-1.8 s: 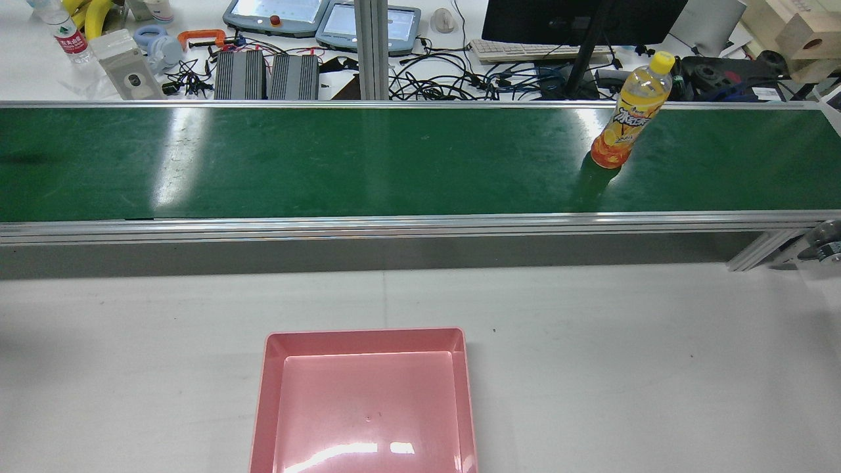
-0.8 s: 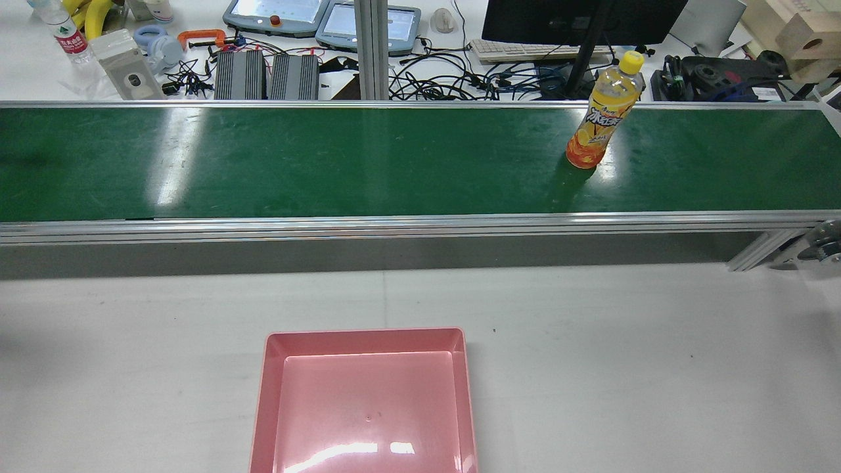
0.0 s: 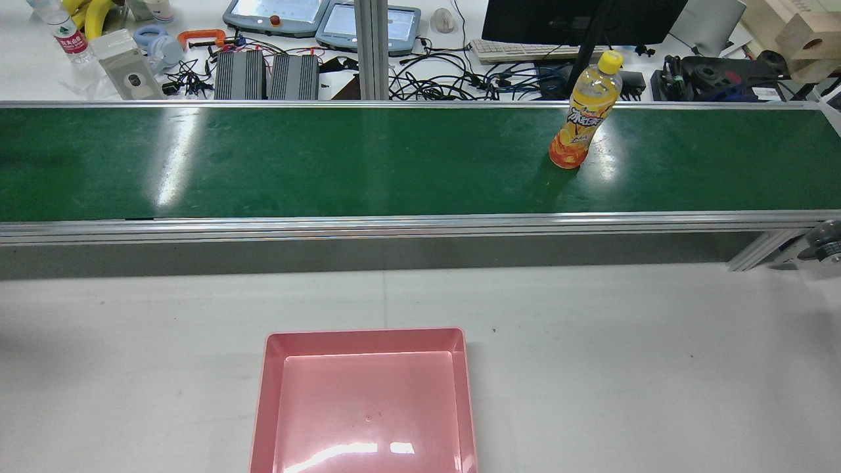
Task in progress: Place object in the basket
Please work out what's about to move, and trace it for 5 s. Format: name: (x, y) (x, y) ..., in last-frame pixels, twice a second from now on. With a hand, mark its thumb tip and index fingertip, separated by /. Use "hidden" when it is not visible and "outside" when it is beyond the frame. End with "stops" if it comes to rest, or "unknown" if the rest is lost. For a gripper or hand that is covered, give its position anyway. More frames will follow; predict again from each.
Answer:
orange drink bottle with yellow cap: (585, 113) (571, 113) (559, 113) (547, 113) (536, 113) (524, 112) (510, 112) (496, 112) (483, 112) (471, 112) (458, 112)

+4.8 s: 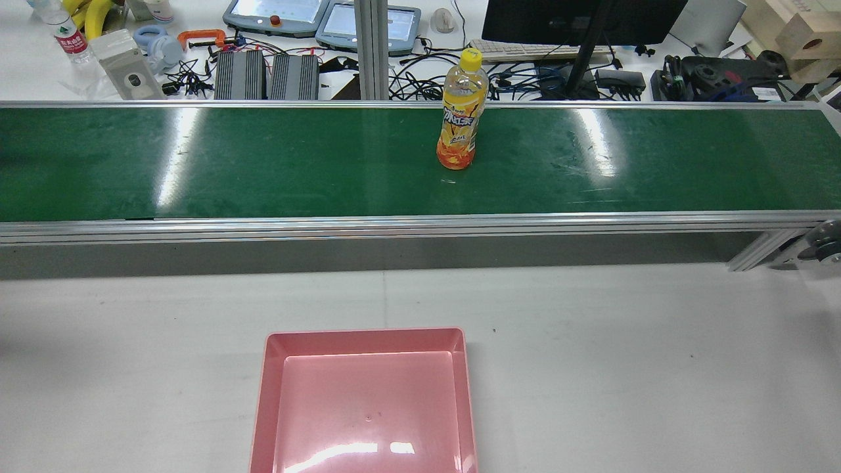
orange drink bottle with yellow cap: (463, 112) (449, 112) (436, 112) (422, 111) (409, 110) (395, 110) (381, 110) (368, 110) (354, 110) (340, 110) (326, 110)
robot's left hand: outside outside outside outside outside outside outside outside outside (66, 51) (118, 60)

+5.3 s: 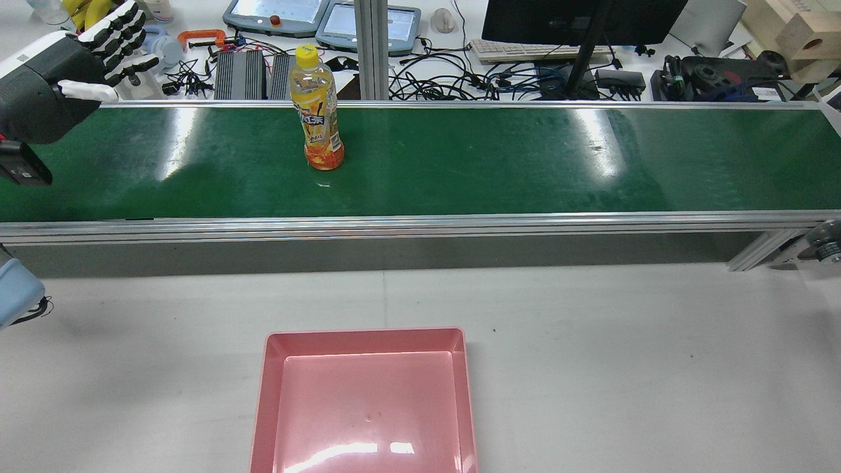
orange drink bottle with yellow cap: (317, 110) (301, 110) (286, 109) (271, 109) (256, 109) (240, 109) (228, 115) (253, 121) (304, 189) (356, 284) (387, 344)
five-fingered robot hand: (114, 95)/(133, 3) (162, 100)/(165, 5) (213, 139)/(206, 47) (228, 128)/(219, 38) (240, 117)/(231, 29) (245, 112)/(237, 25) (258, 96)/(245, 44) (286, 99)/(277, 48) (347, 173)/(341, 113) (404, 277)/(413, 215) (433, 347)/(459, 274)

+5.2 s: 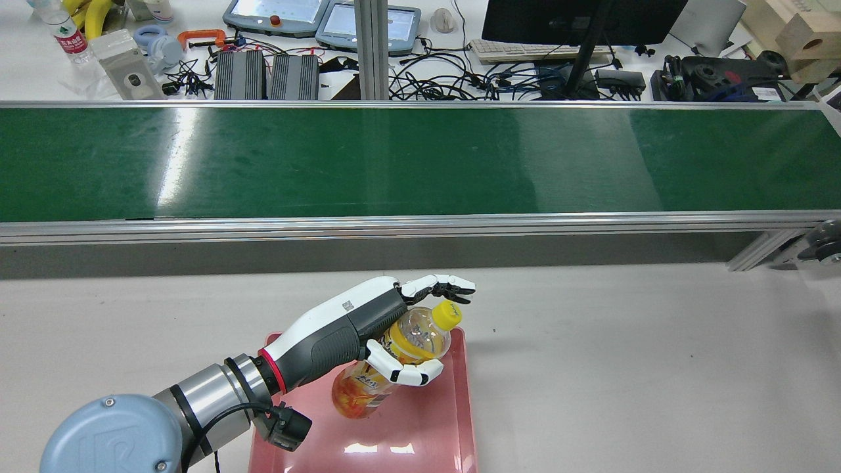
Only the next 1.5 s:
orange drink bottle with yellow cap: (396, 360) (403, 400) (363, 401) (342, 401)
five-fingered robot hand: (440, 367)/(473, 286) (435, 405)/(459, 253) (432, 396)/(457, 240) (431, 390)/(456, 233)

